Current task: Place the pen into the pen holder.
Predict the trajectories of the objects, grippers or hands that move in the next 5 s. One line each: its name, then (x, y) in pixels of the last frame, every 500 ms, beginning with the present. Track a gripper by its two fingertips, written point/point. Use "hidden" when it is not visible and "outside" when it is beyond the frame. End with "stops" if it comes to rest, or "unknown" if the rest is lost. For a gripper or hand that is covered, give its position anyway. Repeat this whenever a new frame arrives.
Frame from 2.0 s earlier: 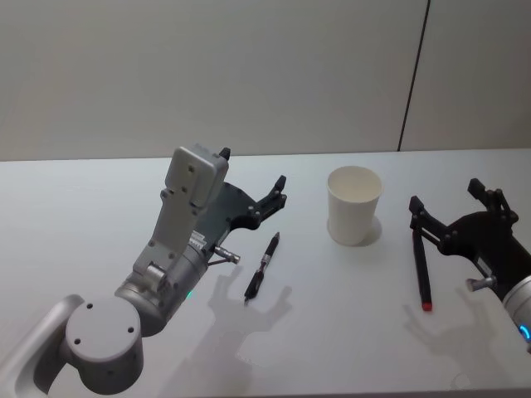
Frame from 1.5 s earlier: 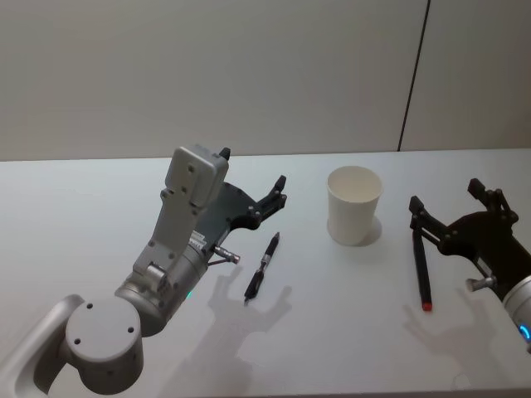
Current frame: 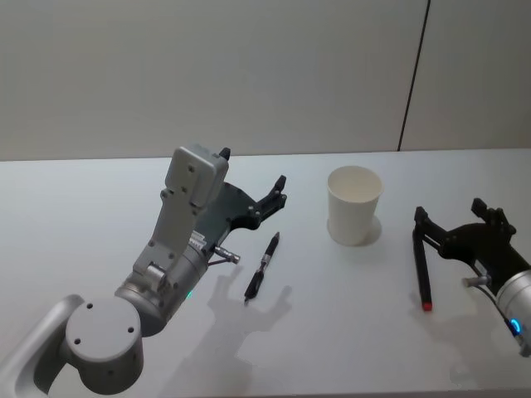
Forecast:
black marker with red ends: (421, 269) (421, 269) (421, 269) (421, 269) (421, 269) (421, 262) (420, 249) (420, 224) (421, 180) (411, 137) (387, 102)
robot's right gripper: (418, 213)/(472, 204) (425, 228)/(478, 226) (418, 245)/(471, 245) (409, 260)/(459, 261) (405, 267)/(436, 267) (411, 270)/(420, 270) (413, 262)/(422, 262) (418, 230)/(427, 230) (420, 190)/(430, 190) (411, 144)/(421, 143) (386, 118)/(395, 116)

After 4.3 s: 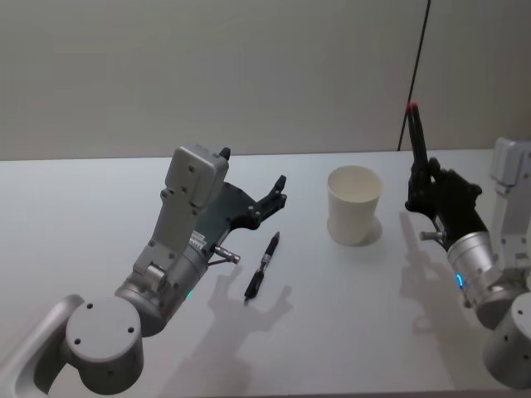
black marker with red ends: (420, 151) (397, 116) (374, 106) (355, 118) (346, 137) (341, 158) (337, 180) (344, 184) stops
robot's right gripper: (417, 165)/(427, 164) (397, 123)/(407, 121) (371, 119)/(380, 116) (352, 130)/(361, 127) (344, 137)/(352, 133) (344, 142)/(352, 138) (335, 144)/(362, 133) (326, 149)/(371, 130) (329, 138)/(374, 123) (340, 121)/(387, 112) (370, 116)/(421, 111)

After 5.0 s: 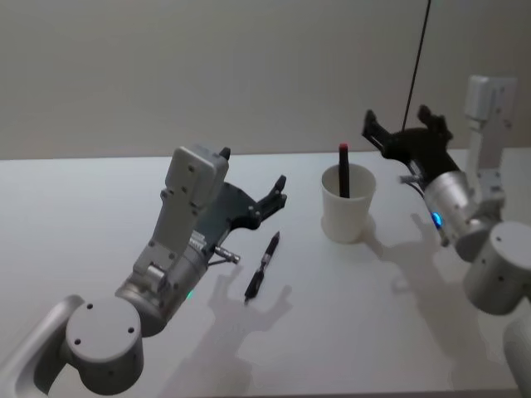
robot's left gripper: (225, 154)/(278, 181) (225, 154)/(278, 181) (225, 154)/(278, 181) (225, 154)/(278, 181) (220, 167)/(272, 191) (219, 198)/(266, 216) (220, 231)/(264, 247) (221, 256)/(263, 272) (221, 267)/(262, 285) (230, 272)/(262, 287) (241, 275)/(267, 289)
robot's right gripper: (370, 116)/(421, 111) (413, 131)/(466, 130) (443, 159)/(498, 158) (454, 171)/(509, 170) (457, 175)/(513, 173) stops

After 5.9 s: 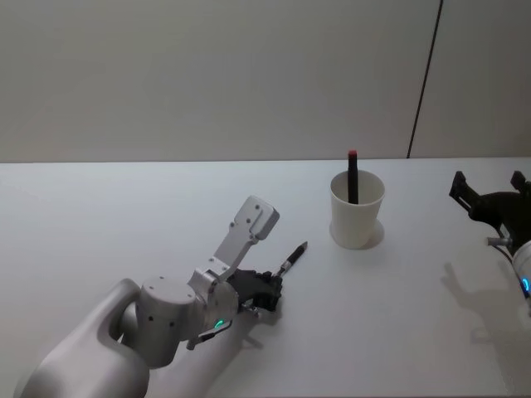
black marker with red ends: (353, 190) (346, 186) (340, 183) (343, 184) stops
black ballpoint pen: (280, 271) (262, 245) (238, 217) (199, 186) (169, 163) (159, 144) (172, 137) (188, 139) (203, 142) (218, 146) (247, 152)
white cup pen holder: (357, 209) (349, 205) (343, 202) (347, 203) stops
robot's left gripper: (270, 286)/(277, 290) (260, 270)/(267, 275) (225, 225)/(233, 230) (182, 198)/(190, 203) (149, 178)/(159, 184) (137, 162)/(148, 168) (150, 156)/(161, 162) (169, 157)/(179, 164) (181, 158)/(191, 166) (196, 160)/(206, 168) (227, 166)/(236, 176)
robot's right gripper: (458, 176)/(514, 175) (458, 176)/(514, 175) (458, 176)/(514, 175) (458, 176)/(514, 175) (458, 176)/(514, 175) (458, 176)/(514, 175) (458, 176)/(514, 175) (443, 175)/(497, 170) (415, 171)/(466, 160) (388, 175)/(434, 156) (374, 180)/(417, 157)

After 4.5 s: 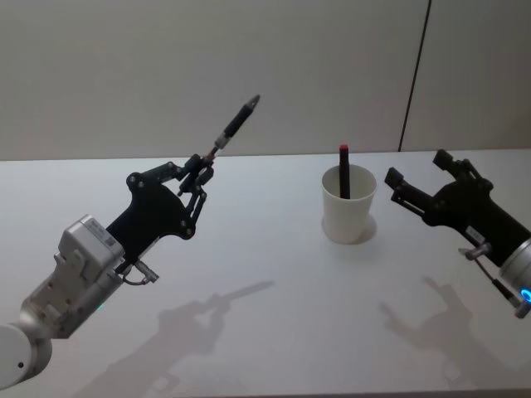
black ballpoint pen: (218, 146) (247, 152) (275, 158) (279, 158) (283, 159) (286, 159) (286, 159) (286, 159) (286, 156) (290, 146) (293, 138)
robot's left gripper: (196, 160)/(206, 168) (227, 166)/(236, 176) (250, 168)/(257, 178) (257, 168)/(264, 179) (259, 168)/(266, 179) (260, 169)/(267, 180) (260, 169)/(267, 179) (260, 169)/(267, 179) (260, 168)/(267, 179) (260, 166)/(269, 181) (253, 152)/(279, 193)
robot's right gripper: (388, 175)/(434, 156) (374, 180)/(417, 157) (367, 184)/(407, 158) (355, 186)/(390, 158) (338, 175)/(371, 150) (323, 158)/(352, 137) (306, 153)/(331, 135) (301, 150)/(313, 141) (309, 142)/(312, 140) (313, 128)/(316, 126) (315, 122)/(318, 120)

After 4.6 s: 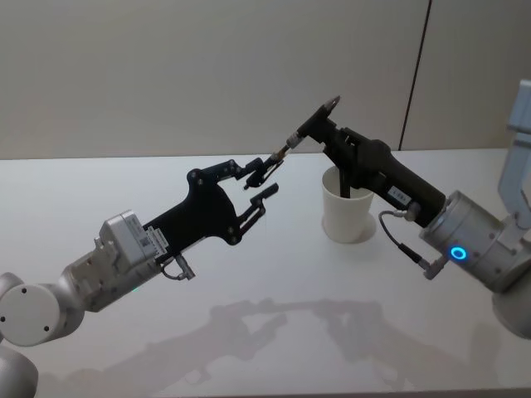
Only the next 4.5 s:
black ballpoint pen: (291, 143) (293, 137) (304, 132) (336, 121) (368, 111) (382, 114) (379, 124) (373, 148) (367, 176) (354, 183)
robot's left gripper: (259, 164)/(271, 183) (251, 150)/(281, 196) (247, 145)/(284, 202) stops
robot's right gripper: (313, 127)/(316, 125) (315, 121)/(318, 119) (326, 118)/(329, 116) (354, 108)/(358, 107) (383, 100)/(388, 99) (393, 104)/(398, 103) (385, 115)/(391, 114) (378, 123)/(384, 122) (364, 134)/(378, 131) (353, 138)/(389, 131)

